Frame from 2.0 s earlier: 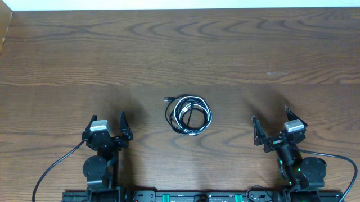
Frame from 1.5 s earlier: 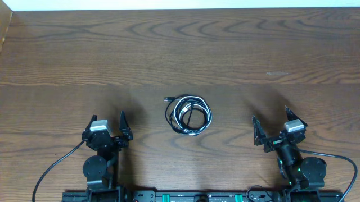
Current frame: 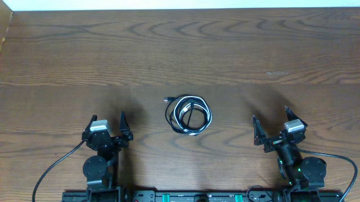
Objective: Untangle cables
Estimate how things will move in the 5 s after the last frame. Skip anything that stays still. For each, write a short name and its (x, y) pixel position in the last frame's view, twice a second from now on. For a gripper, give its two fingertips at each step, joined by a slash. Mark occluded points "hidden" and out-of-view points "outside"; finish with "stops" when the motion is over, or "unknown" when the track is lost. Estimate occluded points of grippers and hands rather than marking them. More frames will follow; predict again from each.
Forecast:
robot's left gripper: (98, 116)/(123, 113) (98, 116)/(123, 113) (98, 116)/(123, 113) (95, 117)/(121, 113) (94, 117)/(120, 113) (96, 117)/(121, 113) (101, 118)/(125, 114) (111, 104)/(135, 105) (116, 91)/(140, 92) (121, 87)/(145, 87) (143, 95)/(160, 93)
robot's right gripper: (254, 118)/(284, 109) (254, 118)/(284, 109) (254, 118)/(284, 109) (254, 118)/(284, 109) (254, 118)/(283, 110) (254, 118)/(283, 110) (252, 119)/(280, 110) (247, 123)/(274, 109) (256, 103)/(285, 92) (255, 79)/(281, 69) (248, 81)/(266, 72)

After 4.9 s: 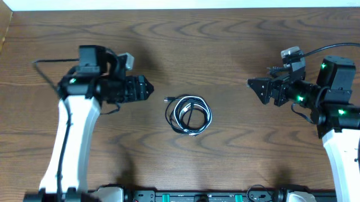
black cable: (187, 114) (187, 114) (187, 114) (187, 113) (184, 108) (172, 99) (184, 76) (189, 65) (187, 62) stops
white cable: (192, 115) (192, 115) (192, 115) (192, 115) (189, 114) (172, 105) (184, 91) (190, 79) stops
robot's left gripper: (136, 92)/(154, 90) (159, 108)/(173, 107) (169, 113)/(178, 112) (171, 111)/(173, 111) (175, 90)/(175, 90) (181, 40)/(181, 40) outside outside outside outside outside
robot's right gripper: (248, 81)/(267, 72) (248, 81)/(265, 73) (247, 83)/(265, 75) (247, 83)/(265, 75) (247, 83)/(265, 75) (248, 81)/(265, 73) (233, 78)/(249, 69) (214, 74)/(228, 62) (198, 70)/(212, 59) (192, 73)/(206, 64) (187, 67)/(191, 63)

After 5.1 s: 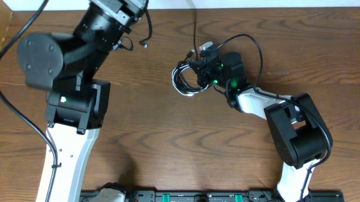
black cable: (187, 63) (199, 78) (203, 72) (197, 73) (193, 76) (187, 80) (185, 87) (184, 89) (183, 91) stops
white cable: (190, 79) (196, 94) (211, 90) (204, 92) (203, 97) (204, 98) (202, 100) stops
robot's left gripper: outside (160, 5)/(160, 5) (144, 18)/(145, 18) (140, 34)/(142, 34) (140, 65)/(141, 64) (110, 72)/(136, 63) (114, 74)/(139, 66) (147, 85)/(168, 82) (185, 95)/(199, 92) (194, 102)/(204, 98) (199, 102)/(205, 100)
robot's right gripper: (190, 64)/(190, 64) (201, 60)/(201, 60) (210, 57)/(210, 57) (204, 57)/(204, 57) (202, 66)/(202, 66) (200, 69)/(200, 69) (183, 74)/(200, 69) (205, 62)/(228, 60) (223, 61)/(246, 63) (228, 67)/(251, 69) (229, 69)/(254, 71)

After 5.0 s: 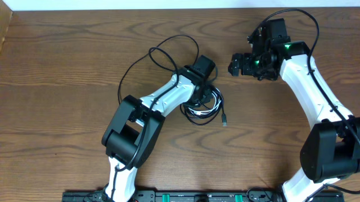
black cable: (183, 92) (179, 90) (175, 80) (176, 80) (176, 81) (177, 82) (178, 84) (179, 85) (179, 84) (169, 81) (167, 81)
white cable: (202, 102) (199, 100) (191, 93) (191, 91) (191, 90) (191, 91) (192, 93) (192, 93) (192, 93) (187, 87) (189, 80)
robot's left gripper: (199, 102)/(205, 100) (196, 100)/(197, 100) (187, 66)/(188, 66) (180, 63)/(181, 62) (185, 65)/(186, 65) (188, 67)/(189, 67) (188, 71)/(189, 71) (188, 71)/(189, 71) (188, 71)/(189, 71) (176, 66)/(177, 66) (159, 64)/(160, 63)
robot's right gripper: (229, 69)/(254, 71) (230, 70)/(254, 72) (213, 63)/(231, 62) (208, 64)/(219, 60) (194, 81)/(198, 69) (191, 84)/(194, 72) (198, 86)/(199, 78) (192, 93)/(192, 87) (191, 90)/(191, 90) (204, 76)/(204, 76) (238, 44)/(238, 44)

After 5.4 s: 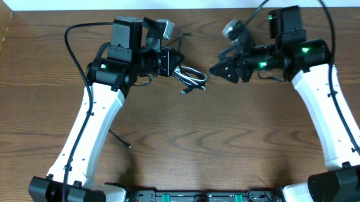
black cable: (166, 82) (165, 83) (165, 82) (152, 83) (140, 84) (148, 85) (145, 89) (140, 90) (134, 91) (132, 90) (142, 88)
white cable: (190, 75) (186, 79) (185, 80) (169, 77) (154, 76) (165, 76) (162, 82) (154, 79) (146, 75) (141, 70) (153, 74)
robot's left gripper: (182, 56)/(183, 56) (185, 56)/(186, 56) (186, 57)/(187, 57) (175, 55)/(176, 55) (152, 56)/(153, 56) (151, 57)/(151, 57) (149, 59)/(149, 58) (132, 57)/(132, 56) (127, 57)/(127, 56) stops
robot's right gripper: (210, 70)/(218, 58) (195, 84)/(199, 70) (191, 83)/(193, 75) (194, 75)/(194, 75) (224, 52)/(224, 52) (227, 52)/(231, 50) (213, 56)/(225, 55) (173, 64)/(188, 63) (147, 66)/(160, 67) (142, 70)/(150, 71) (165, 74)/(165, 74)

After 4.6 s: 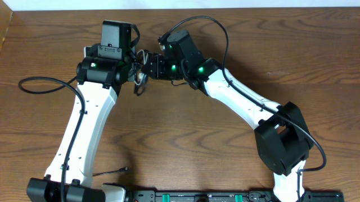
black cable: (132, 90) (145, 88) (167, 84) (173, 87) (179, 91) (184, 94) (182, 93) (179, 93) (174, 94) stops
white cable: (141, 68) (156, 75) (197, 71) (209, 74) (220, 77) (232, 80) (230, 84) stops
robot's left gripper: (127, 57)/(127, 56) (128, 55)/(128, 54) (115, 47)/(116, 46) (106, 48)/(107, 47) (91, 50)/(92, 49) (101, 62)/(102, 61) (117, 65)/(120, 64) (140, 67)/(143, 66) (191, 83)/(193, 82) (210, 84)/(212, 84) (207, 86)/(213, 85)
robot's right gripper: (144, 70)/(149, 71) (173, 73)/(173, 73) (215, 72)/(215, 72) (245, 69)/(245, 69) (273, 65)/(273, 65) (250, 67)/(251, 67) (231, 71)/(237, 71) (238, 66)/(249, 67) (255, 62)/(270, 65) stops

